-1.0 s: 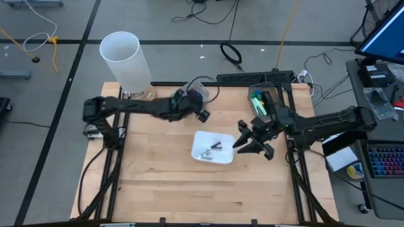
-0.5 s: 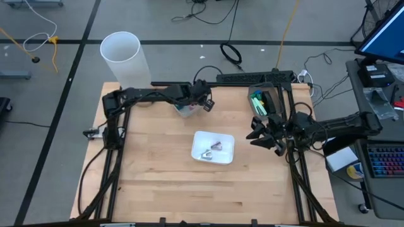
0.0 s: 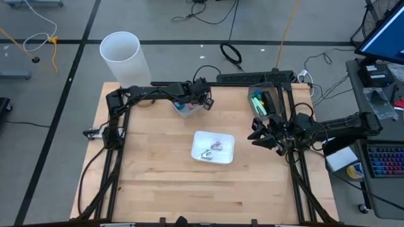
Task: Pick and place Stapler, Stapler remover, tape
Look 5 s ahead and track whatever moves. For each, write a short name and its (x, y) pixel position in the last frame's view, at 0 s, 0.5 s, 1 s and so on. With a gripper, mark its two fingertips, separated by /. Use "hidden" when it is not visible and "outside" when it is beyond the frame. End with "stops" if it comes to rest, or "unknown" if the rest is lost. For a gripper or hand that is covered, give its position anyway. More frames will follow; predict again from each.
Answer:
robot's left gripper: (201, 95)/(202, 96) (199, 92)/(201, 93) (202, 93)/(204, 94) (199, 95)/(201, 96) (200, 99)/(202, 101) (197, 90)/(204, 94) (187, 98)/(193, 107) (170, 118)/(171, 128) (158, 129)/(156, 138) (160, 130)/(159, 139) (161, 131)/(161, 139)
robot's right gripper: (252, 142)/(248, 138) (253, 142)/(248, 138) (253, 142)/(249, 138) (253, 142)/(249, 138) (253, 142)/(249, 138) (253, 142)/(249, 138) (248, 145)/(245, 142) (256, 151)/(252, 147) (260, 149)/(257, 145) (257, 140)/(255, 136) (263, 141)/(261, 136)

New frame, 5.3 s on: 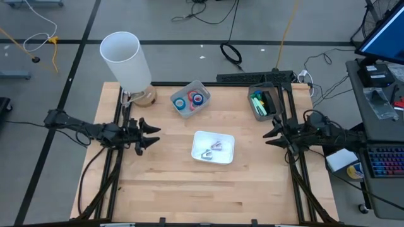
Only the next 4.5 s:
robot's left gripper: (161, 130)/(161, 138) (160, 125)/(161, 133) (159, 119)/(161, 127) (161, 123)/(162, 132) stops
robot's right gripper: (266, 142)/(264, 137) (254, 140)/(252, 136) (252, 137)/(252, 133) stops

